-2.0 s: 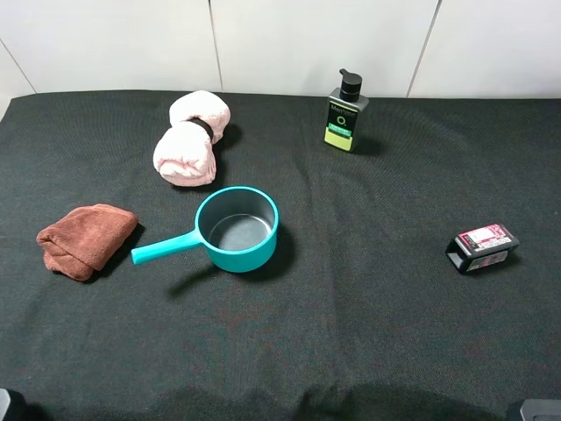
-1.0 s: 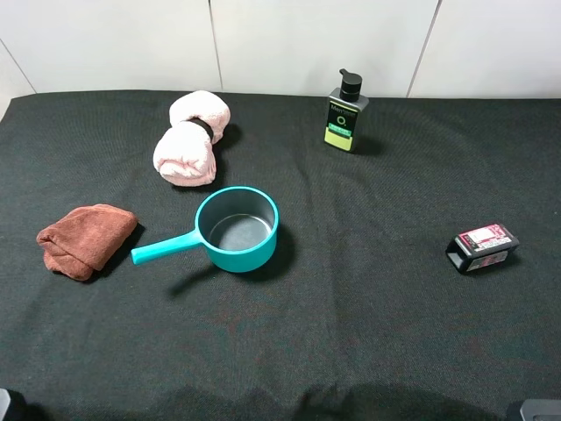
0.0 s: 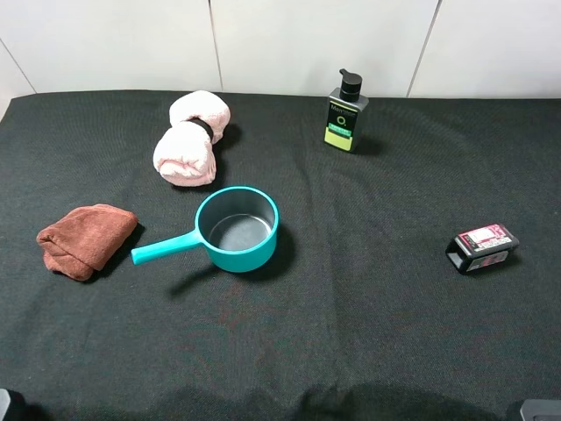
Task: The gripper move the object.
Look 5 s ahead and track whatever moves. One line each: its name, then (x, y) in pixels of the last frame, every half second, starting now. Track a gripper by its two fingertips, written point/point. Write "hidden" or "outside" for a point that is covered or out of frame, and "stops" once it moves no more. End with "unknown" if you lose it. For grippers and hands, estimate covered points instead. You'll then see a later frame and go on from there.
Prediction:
black robot gripper: outside outside outside outside outside outside (540, 175)/(554, 158) (542, 185)/(554, 128) (549, 193)/(558, 125) (553, 204)/(552, 137) (556, 216)/(545, 151)

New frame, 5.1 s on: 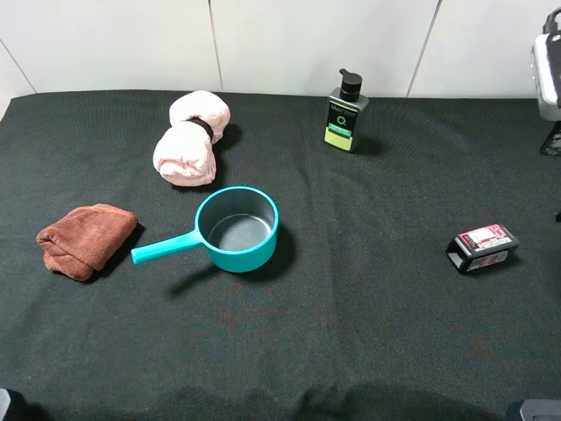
black robot gripper: (557, 218)/(544, 153) (539, 231)/(524, 170) (524, 236)/(510, 180) (514, 243)/(500, 190) (509, 251)/(495, 200) (505, 256)/(490, 208) (501, 260)/(485, 211) (497, 264)/(480, 218) (495, 263)/(479, 216) (494, 264)/(477, 217) (493, 269)/(477, 221)

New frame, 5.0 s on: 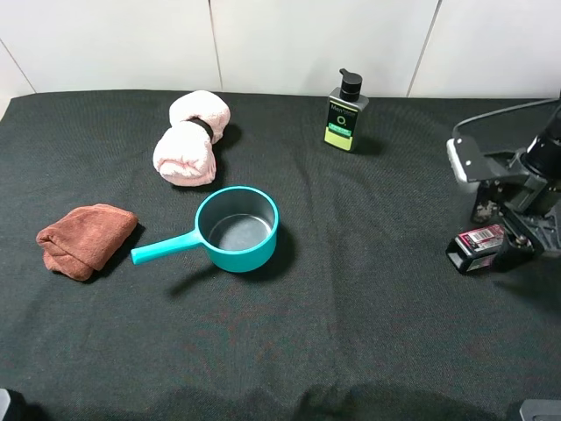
small black box with pink label: (482, 248) (482, 248) (482, 248) (482, 248) (482, 248) (482, 248) (481, 246) (481, 244) (481, 241) (480, 242) (472, 233)
black robot gripper: (494, 268)/(477, 221) (489, 273)/(475, 225) (479, 276)/(465, 231) (479, 281)/(464, 234) (474, 277)/(462, 231) (469, 272)/(460, 226) (463, 269)/(457, 225) (462, 265)/(458, 231) (460, 260)/(459, 235) (459, 260)/(460, 236) (451, 251)/(458, 226)

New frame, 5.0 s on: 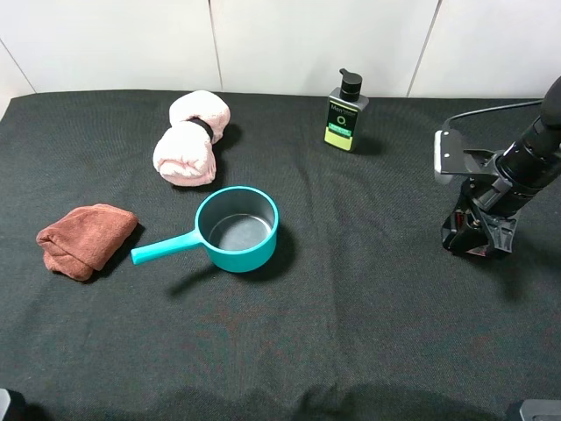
small black box with pink label: (472, 233) (472, 231) (484, 218) (500, 202) (513, 186) (519, 168) (511, 159) (471, 174) (427, 193) (392, 223) (375, 241)
black robot gripper: (451, 251)/(458, 226) (451, 249)/(458, 224) (460, 230)/(470, 207) (472, 208)/(484, 187) (481, 185)/(497, 166) (486, 164)/(504, 147) (476, 153)/(495, 137) (437, 169)/(456, 152) (394, 190)/(413, 173) (359, 223)/(378, 205) (342, 245)/(361, 224)

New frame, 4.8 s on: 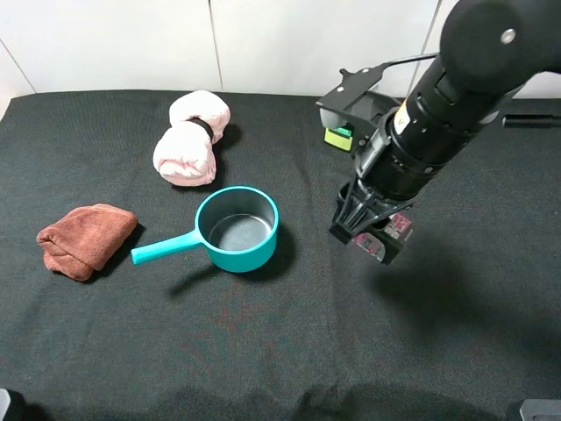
small black box with pink label: (380, 234) (369, 249) (355, 254) (347, 257) (343, 259) (342, 259) stops
black robot gripper: (345, 239)/(366, 217) (339, 253)/(357, 231) (328, 260)/(345, 238) (322, 262)/(338, 240) (319, 264)/(334, 242) (319, 264)/(334, 242) (318, 265)/(334, 240) (317, 268)/(334, 237) (315, 272)/(335, 232) (314, 260)/(337, 217) (383, 181)/(399, 145)

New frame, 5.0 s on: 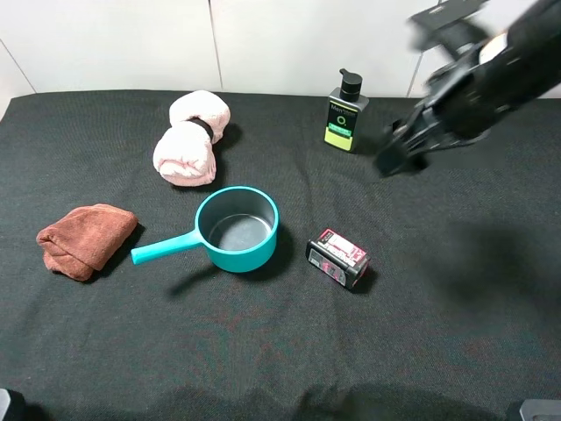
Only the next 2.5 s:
black robot gripper: (388, 175)/(404, 139) (547, 139)/(559, 111) outside outside outside outside

